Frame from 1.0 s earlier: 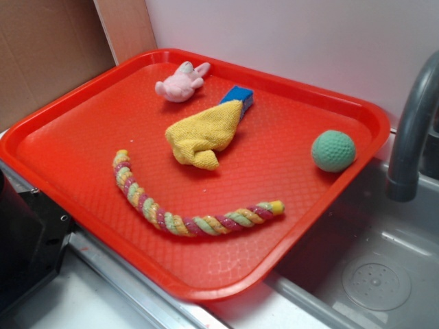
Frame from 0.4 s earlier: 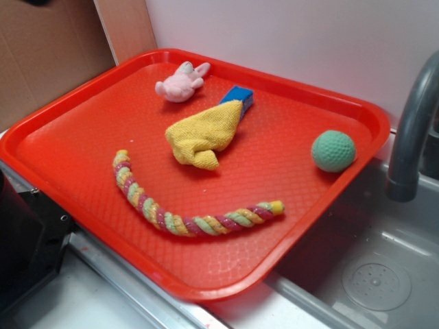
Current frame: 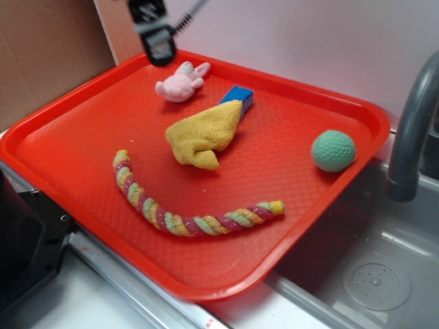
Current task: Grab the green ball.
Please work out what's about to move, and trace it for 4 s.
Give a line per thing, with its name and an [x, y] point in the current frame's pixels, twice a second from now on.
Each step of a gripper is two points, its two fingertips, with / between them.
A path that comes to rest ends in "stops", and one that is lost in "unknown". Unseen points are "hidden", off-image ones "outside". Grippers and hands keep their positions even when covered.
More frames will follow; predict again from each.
green crocheted ball: [333, 151] [333, 151] [333, 151] [333, 151] [333, 151] [328, 155] [323, 160] [241, 123] [108, 58]
robot's right gripper: [172, 39]/[178, 64] [238, 77]/[213, 110] [237, 75]/[211, 108] [299, 96]/[276, 132] [340, 124]/[317, 157] [356, 155]/[329, 186] [350, 169]/[330, 192] [299, 139]/[289, 156] [133, 59]/[134, 73]

